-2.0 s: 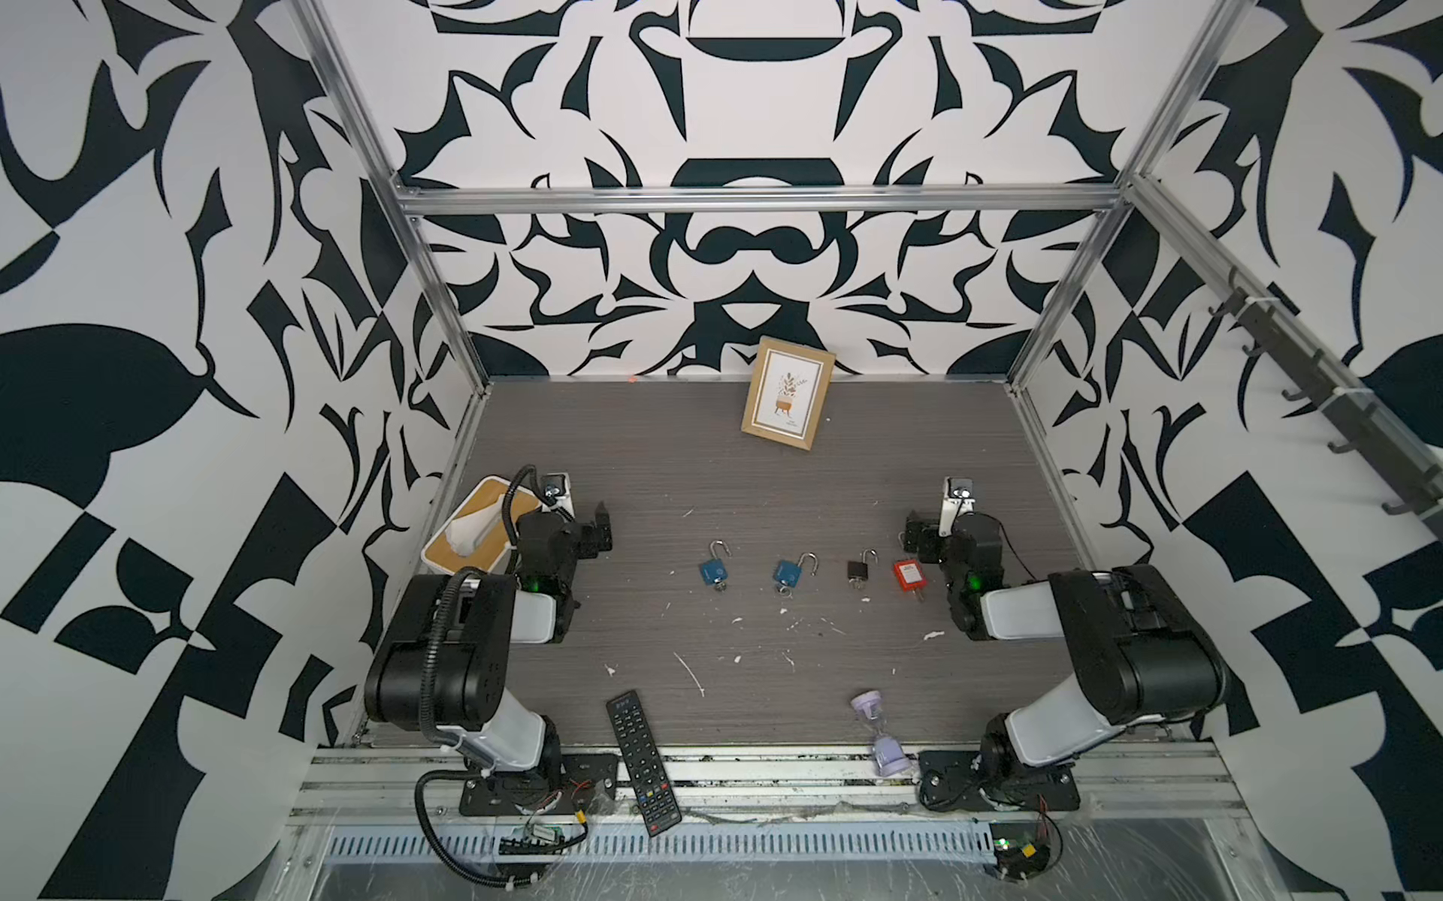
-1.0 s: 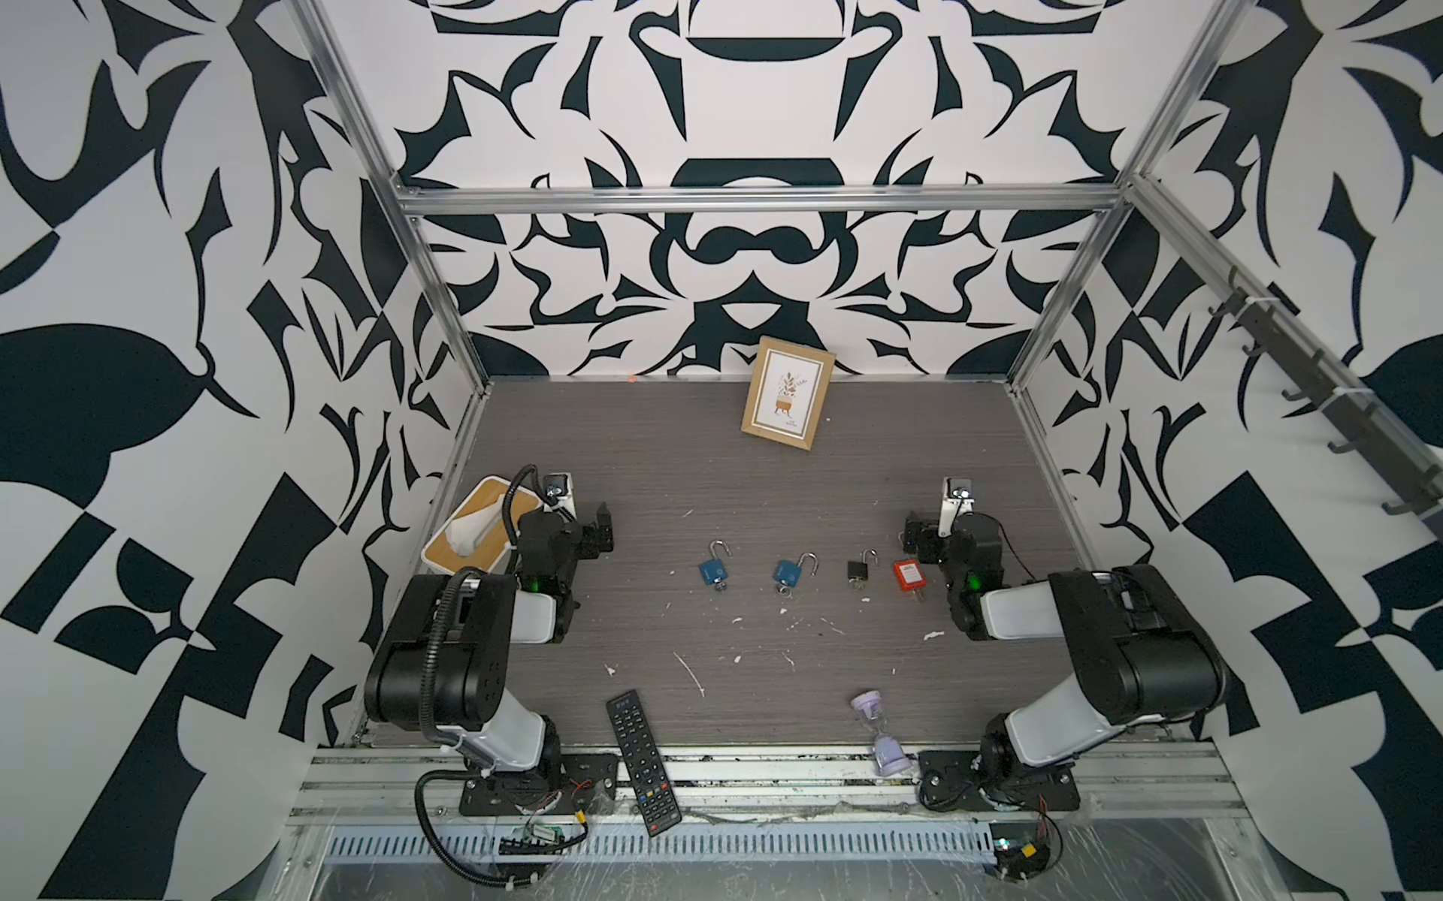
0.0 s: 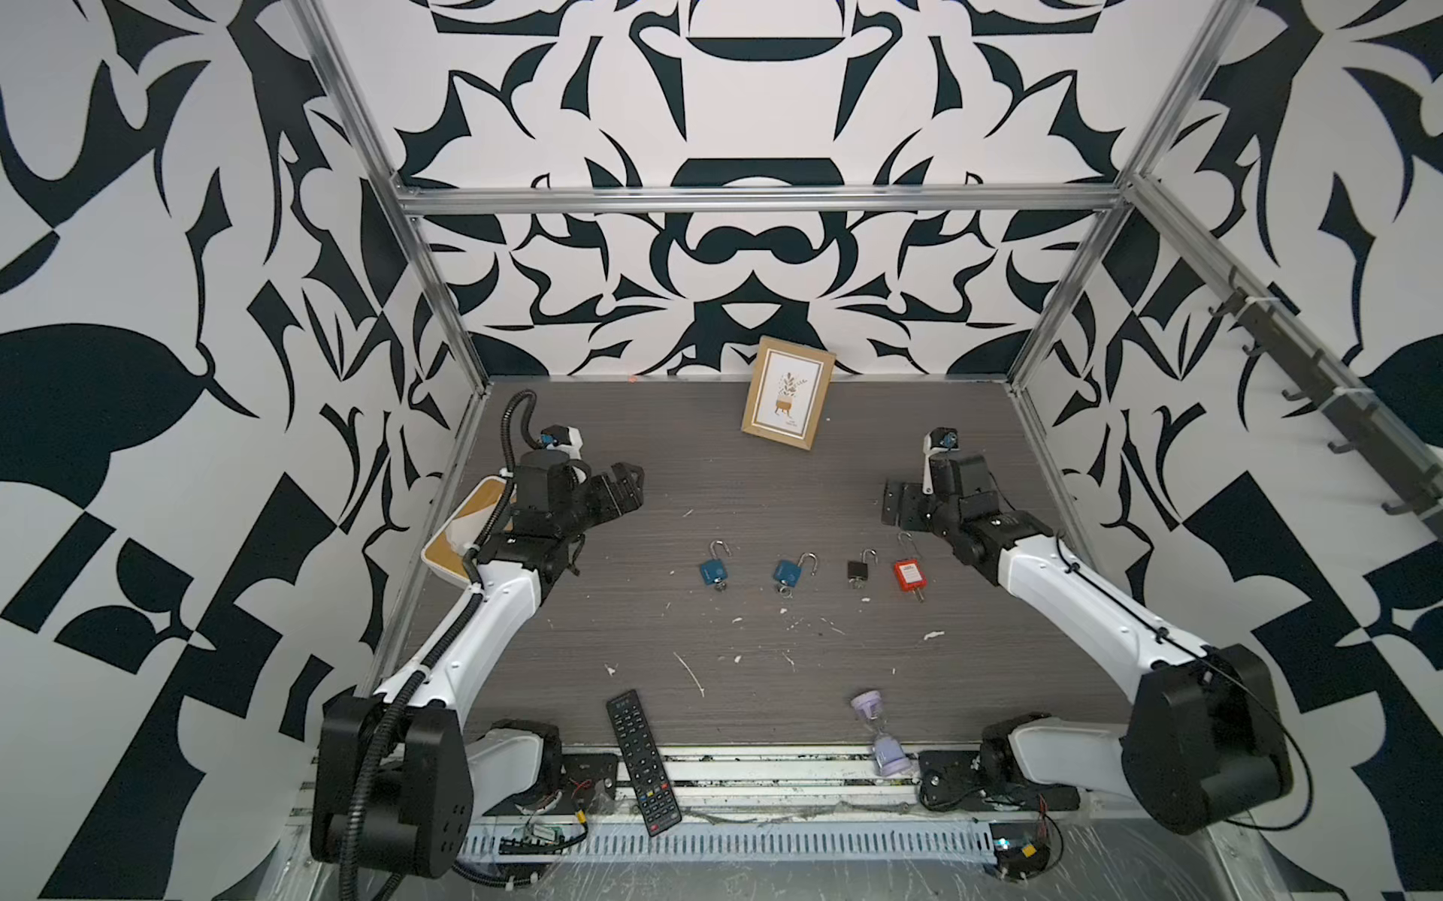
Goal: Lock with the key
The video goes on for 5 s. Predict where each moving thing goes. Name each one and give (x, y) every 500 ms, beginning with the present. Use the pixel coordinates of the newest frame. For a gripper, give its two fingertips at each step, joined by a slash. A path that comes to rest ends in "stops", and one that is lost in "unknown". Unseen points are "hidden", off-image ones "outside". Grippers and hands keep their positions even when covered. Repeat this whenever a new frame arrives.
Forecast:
red padlock: (906, 572) (906, 572) (906, 572) (906, 572) (904, 572) hidden hidden (785, 556) (778, 560) (773, 557) (769, 541)
robot's left gripper: (594, 489)/(641, 471) (649, 513)/(691, 501) (664, 520)/(707, 509) (666, 518)/(708, 507) (670, 522)/(712, 511) (675, 523)/(715, 513) (680, 523)/(719, 513) (700, 515)/(733, 513) (734, 510)/(752, 521) (756, 522)/(763, 529) (759, 526)/(763, 530)
robot's right gripper: (887, 493)/(943, 497) (881, 560)/(920, 563) (889, 571)/(928, 576) (888, 573)/(922, 578) (889, 576)/(919, 582) (893, 575)/(917, 579) (893, 579)/(914, 582) (802, 558)/(818, 552) (778, 579)/(788, 574) (773, 575)/(782, 569) (771, 559)/(782, 553)

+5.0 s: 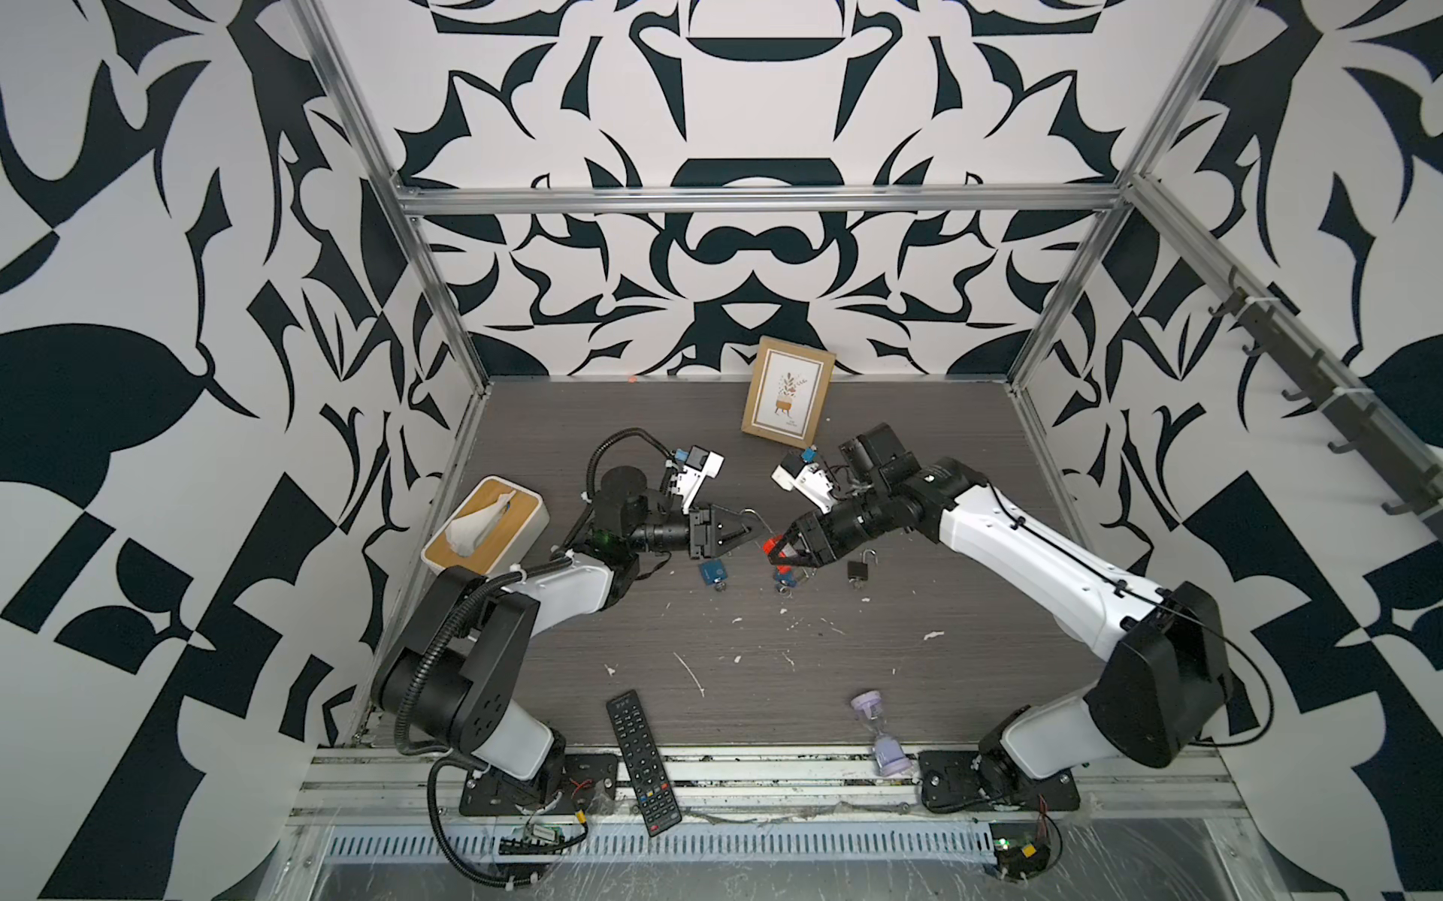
red padlock: (769, 541) (773, 541) (787, 538) (787, 536) (775, 520) (763, 501) (758, 488) (760, 484) (764, 480) (767, 484) (786, 498)
robot's left gripper: (759, 526)/(763, 530) (765, 524)/(769, 526) (772, 519)/(773, 519) (775, 517)/(776, 518) (765, 504)/(766, 504) (744, 487)/(746, 487) (728, 475)/(730, 474) (731, 467)/(732, 466) (734, 469)/(734, 467) (735, 468)/(735, 467) (726, 491)/(752, 491)
robot's right gripper: (771, 559)/(782, 553) (774, 561)/(787, 552) (783, 560)/(797, 546) (786, 556)/(800, 542) (778, 533)/(799, 520) (797, 513)/(816, 497) (784, 500)/(799, 476) (762, 504)/(776, 481) (764, 498)/(776, 480) (767, 493)/(772, 485) (794, 512)/(799, 509)

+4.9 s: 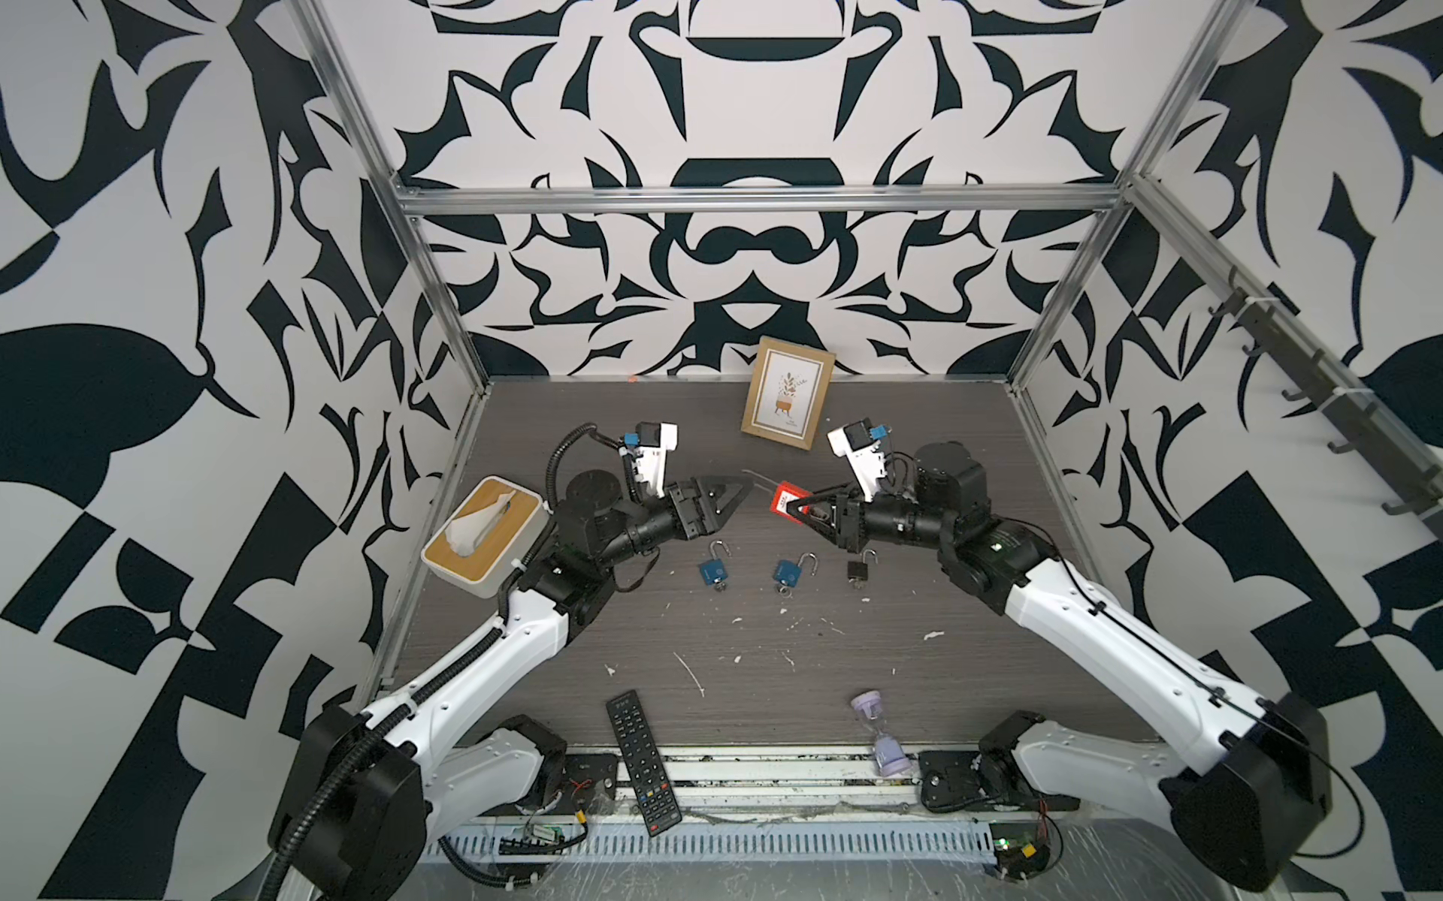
red padlock: (785, 496) (798, 516) (805, 523) (800, 519) (802, 522) (806, 519) (806, 516) (798, 515) (800, 520) (793, 534) (789, 541)
robot's left gripper: (726, 486)/(752, 483) (737, 503)/(755, 513) (756, 501)/(765, 505) (763, 501)/(768, 504) (765, 504)/(767, 504) (772, 502)/(773, 503) (782, 501)/(783, 502) (778, 501)/(784, 504) (709, 489)/(725, 499) (740, 527)/(756, 534) (780, 544)/(789, 548)
robot's right gripper: (789, 505)/(794, 501) (817, 526)/(818, 530) (812, 526)/(813, 532) (808, 523)/(809, 529) (808, 525)/(809, 529) (813, 527)/(815, 528) (812, 523)/(813, 524) (806, 518)/(807, 519) (810, 524)/(811, 526) (800, 538)/(800, 539) (793, 544)/(793, 545)

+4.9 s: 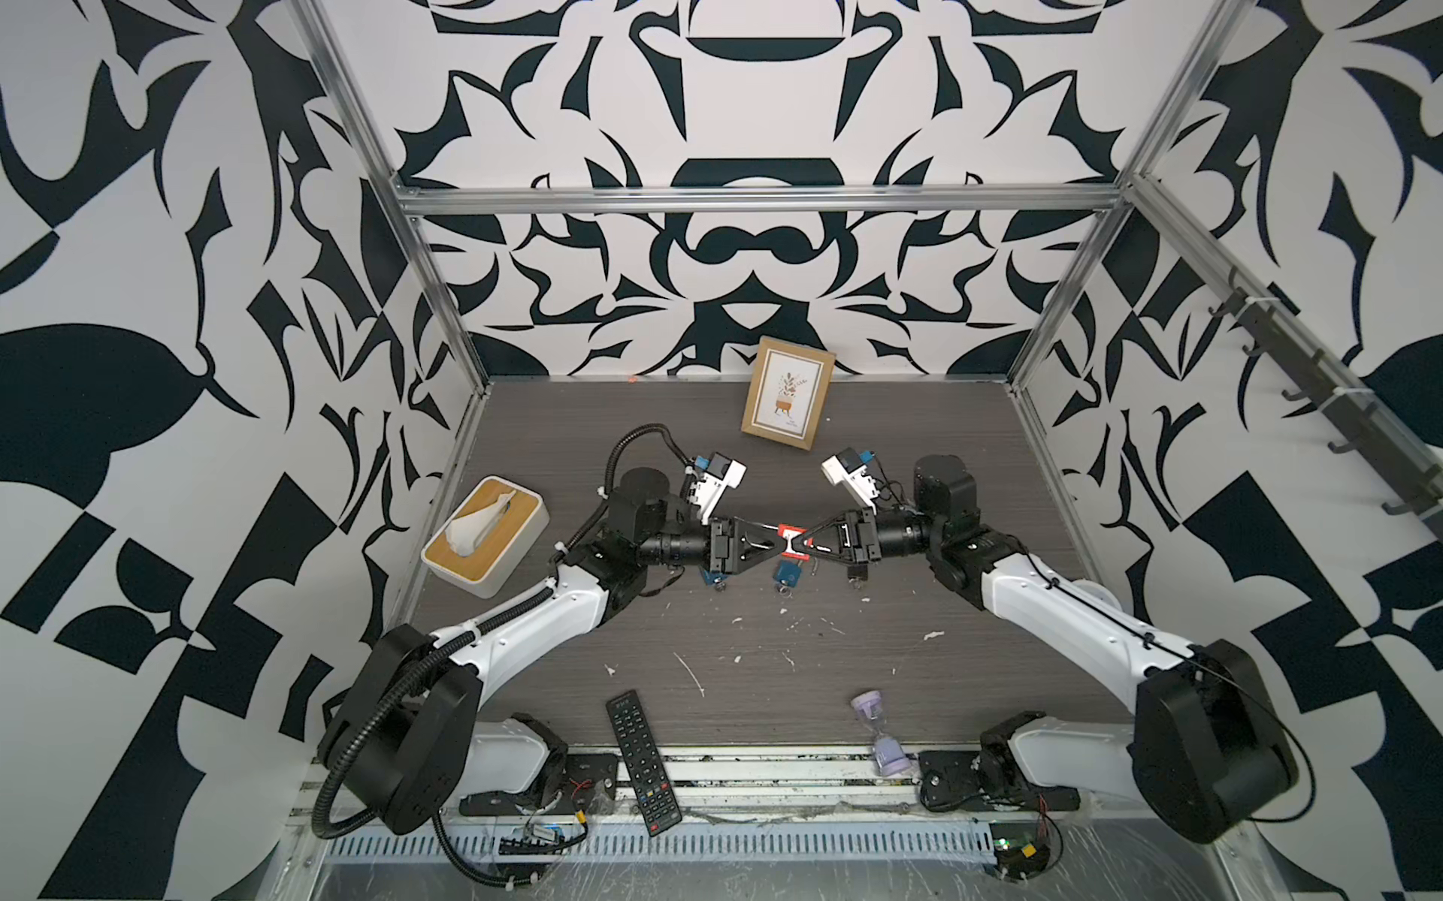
red padlock: (789, 541) (789, 541) (789, 540) (788, 529) (787, 520) (788, 517) (790, 517) (793, 517) stops
small silver key: (821, 547) (821, 547) (821, 547) (818, 534) (816, 523) (819, 520) (822, 522) stops
robot's left gripper: (774, 541)/(786, 546) (783, 540)/(791, 544) (789, 542)/(793, 543) (791, 535)/(794, 535) (780, 519)/(784, 519) (785, 516)/(789, 515) (786, 520)/(790, 519) (788, 517)/(792, 516) stops
robot's right gripper: (793, 544)/(793, 545) (793, 544)/(793, 545) (794, 544)/(794, 545) (796, 537)/(797, 537) (833, 502)/(838, 506) (834, 508)/(835, 524) (834, 494)/(830, 510) (833, 505)/(830, 520) (825, 513)/(824, 522) (824, 519)/(823, 523) (827, 529)/(827, 532)

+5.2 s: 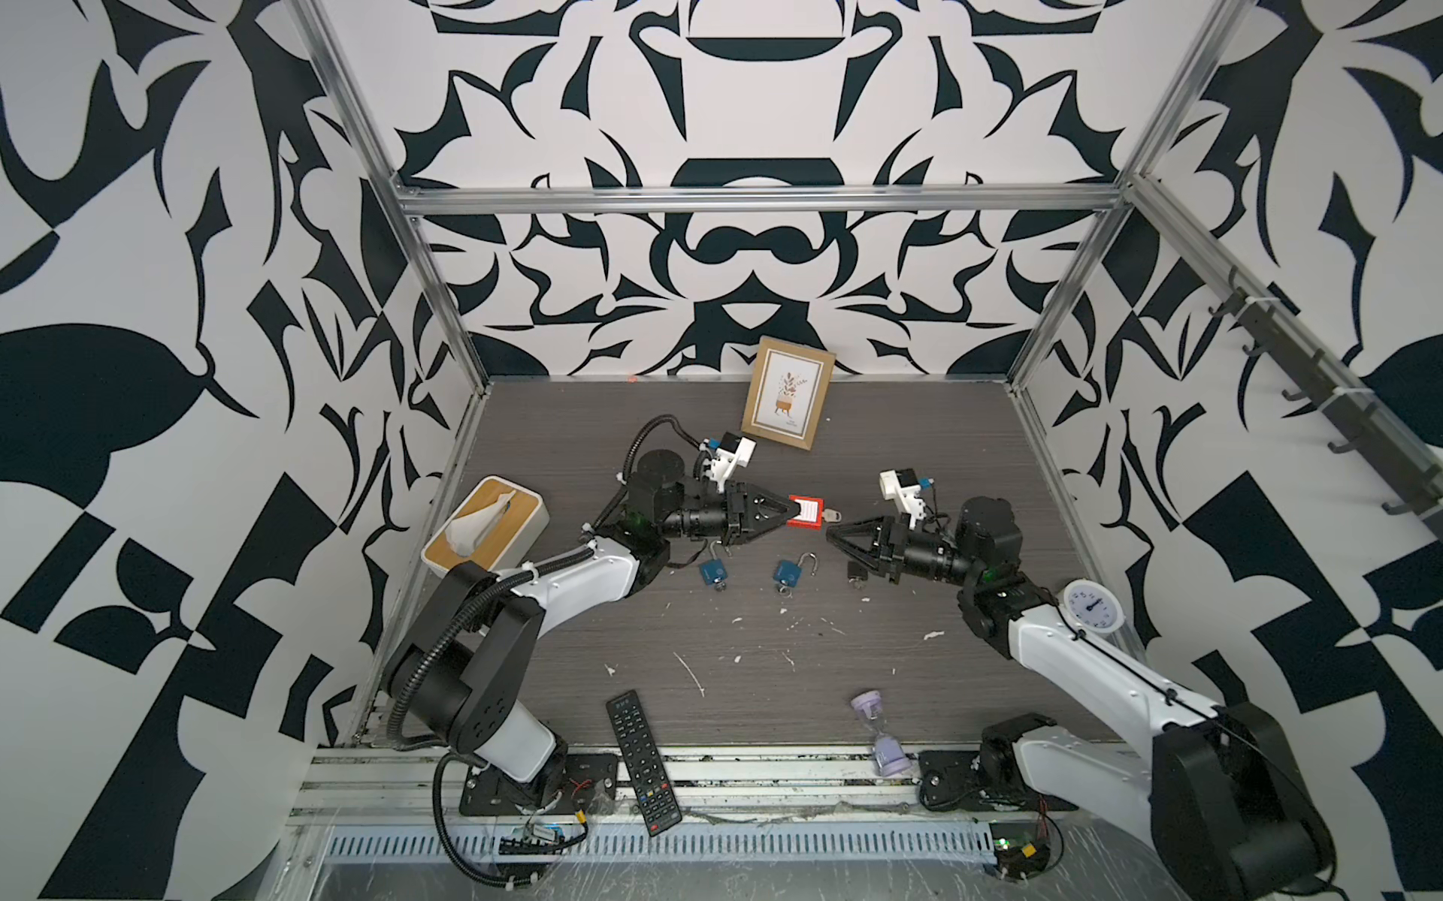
small silver key: (830, 516) (827, 511) (830, 511) (830, 511) (830, 509) (837, 500) (898, 523) (913, 538) stops
robot's right gripper: (828, 532)/(828, 536) (832, 519)/(833, 524) (827, 516)/(828, 521) (826, 513)/(826, 516) (825, 506)/(825, 507) (844, 501)/(844, 501) (914, 517)/(914, 517) (920, 547)/(920, 547) (914, 534)/(915, 537) (915, 528)/(916, 539) (927, 533)/(934, 553)

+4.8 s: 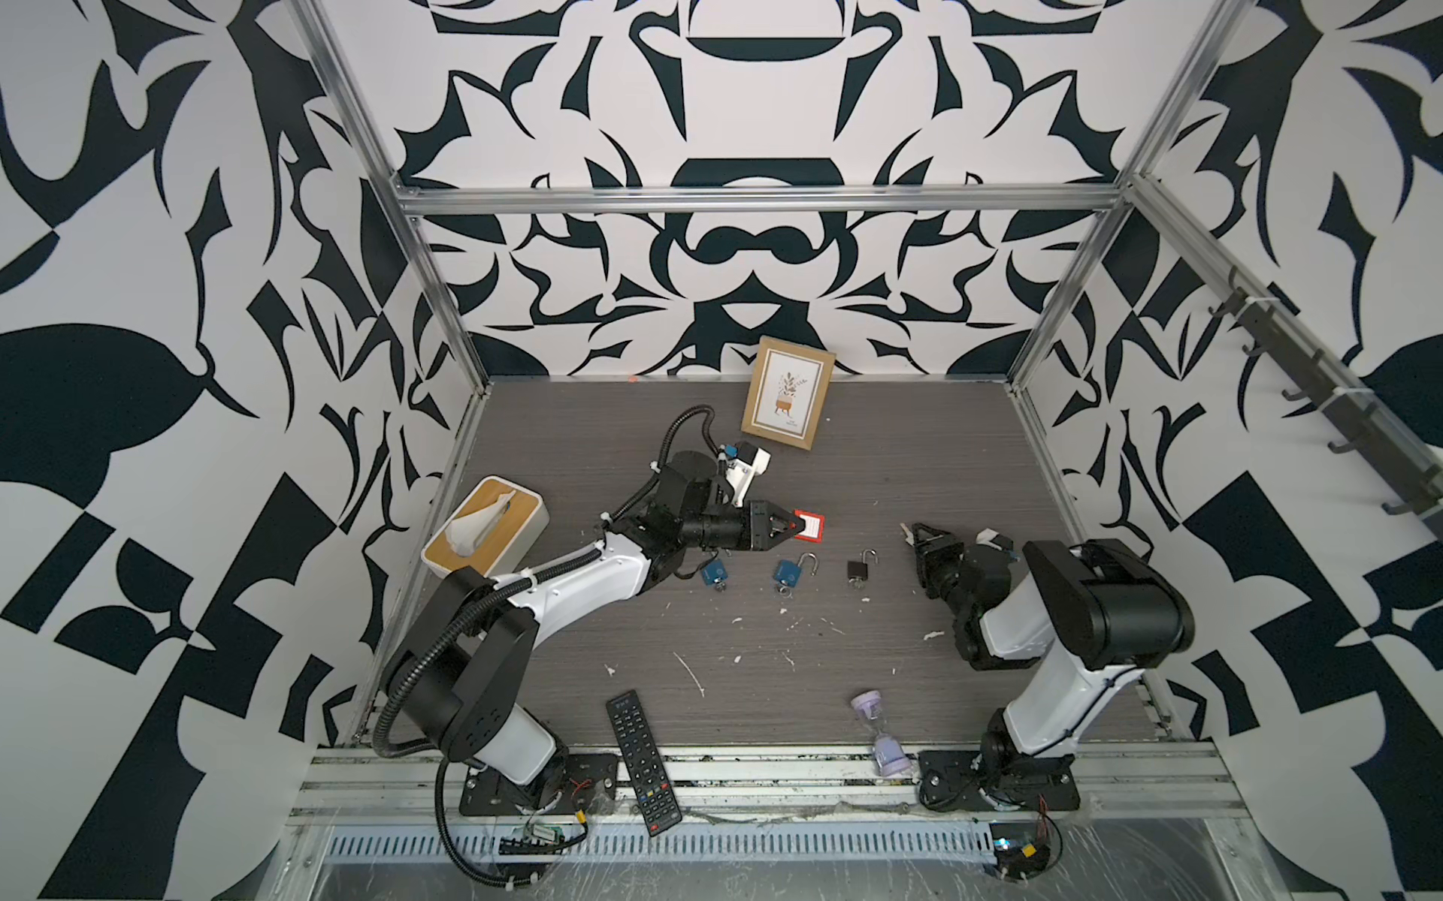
red padlock: (803, 525) (805, 532) (819, 527) (825, 523) (825, 521) (841, 523) (864, 529) (886, 535) (888, 544) stops
robot's left gripper: (797, 526)/(804, 526) (800, 532)/(807, 532) (816, 528)/(821, 527) (821, 526)/(825, 525) (822, 525)/(826, 524) (755, 498)/(797, 496) (736, 516)/(775, 507) (745, 511)/(780, 504) (750, 516)/(785, 509) (753, 525)/(787, 518) (751, 529)/(786, 522)
robot's right gripper: (917, 528)/(919, 544) (927, 514)/(936, 530) (870, 509)/(874, 516) (834, 526)/(836, 530) (832, 525)/(833, 527) (870, 518)/(874, 524) (902, 528)/(906, 535) (899, 537)/(903, 545) (899, 542)/(905, 557) (909, 544)/(917, 560) (853, 506)/(871, 511)

